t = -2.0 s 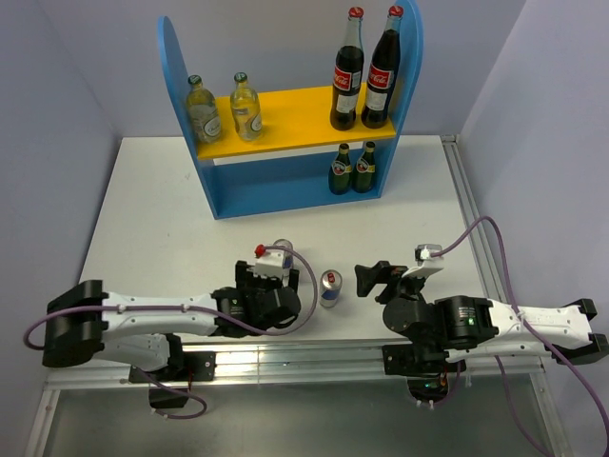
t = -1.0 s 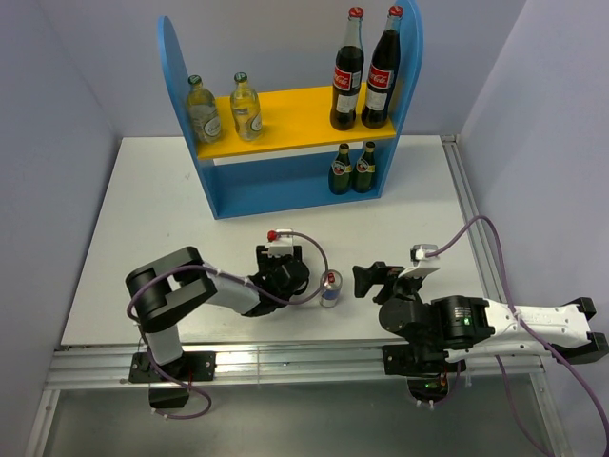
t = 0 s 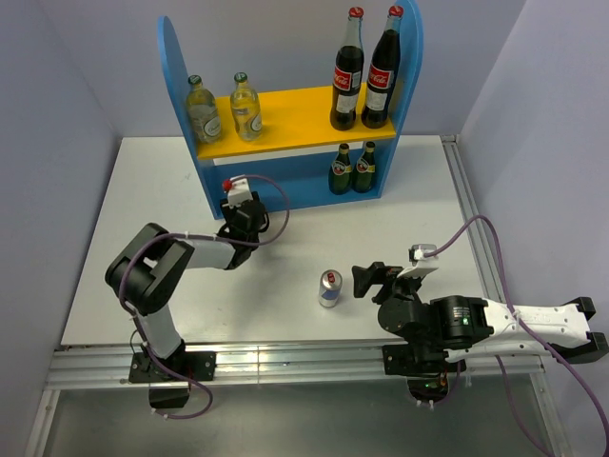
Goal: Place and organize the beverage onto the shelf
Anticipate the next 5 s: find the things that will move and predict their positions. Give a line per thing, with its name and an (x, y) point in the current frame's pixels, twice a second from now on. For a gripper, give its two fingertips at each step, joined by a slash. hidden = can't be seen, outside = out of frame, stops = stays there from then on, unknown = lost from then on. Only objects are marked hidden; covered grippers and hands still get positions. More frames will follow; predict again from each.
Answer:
robot's left gripper: (236, 210)/(254, 206) (231, 198)/(248, 193) (226, 199)/(242, 194) (226, 197)/(251, 189) (226, 198)/(250, 190) (225, 210)/(249, 201) (224, 209)/(247, 199) (225, 212)/(253, 203) (235, 219)/(266, 214) (259, 252)/(292, 257) (297, 294)/(322, 317)

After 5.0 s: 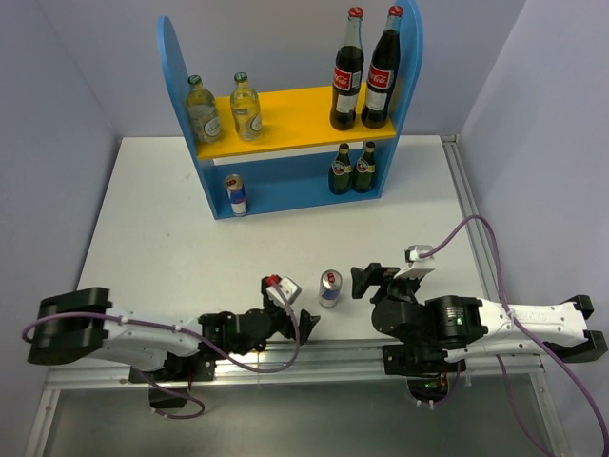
blue and silver Red Bull can: (329, 288) (329, 288) (324, 283) (318, 274) (295, 246) (273, 208) (272, 195) hidden hidden hidden hidden
robot's left gripper: (295, 294)/(320, 316) (310, 283)/(339, 301) (310, 278)/(335, 289) (313, 270)/(331, 278) (296, 252)/(314, 256) (267, 207)/(285, 206) (262, 193)/(280, 192) (252, 184)/(269, 183) (249, 186)/(272, 185) (250, 184)/(274, 184) (254, 188)/(279, 187)

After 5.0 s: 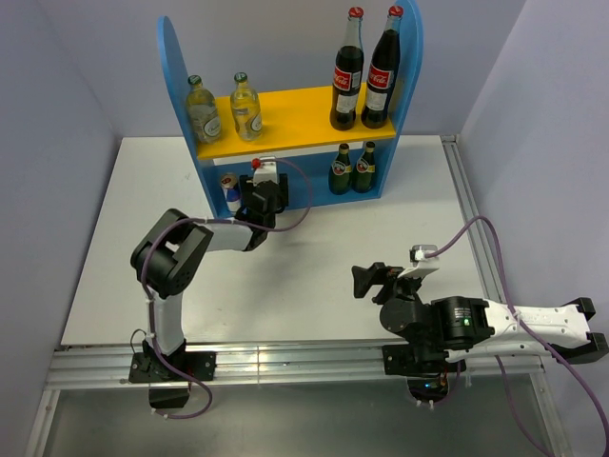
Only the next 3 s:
robot's left gripper: (255, 187)/(279, 186) (245, 194)/(271, 191) (240, 219)/(270, 215) (245, 262)/(280, 263) (220, 231)/(261, 229) (182, 216)/(219, 212) (190, 215)/(231, 212)
robot's right gripper: (354, 267)/(386, 267) (354, 266)/(386, 267) (353, 267)/(386, 267) (353, 263)/(386, 262) (400, 211)/(434, 213) (416, 205)/(453, 207) (417, 204)/(454, 205)

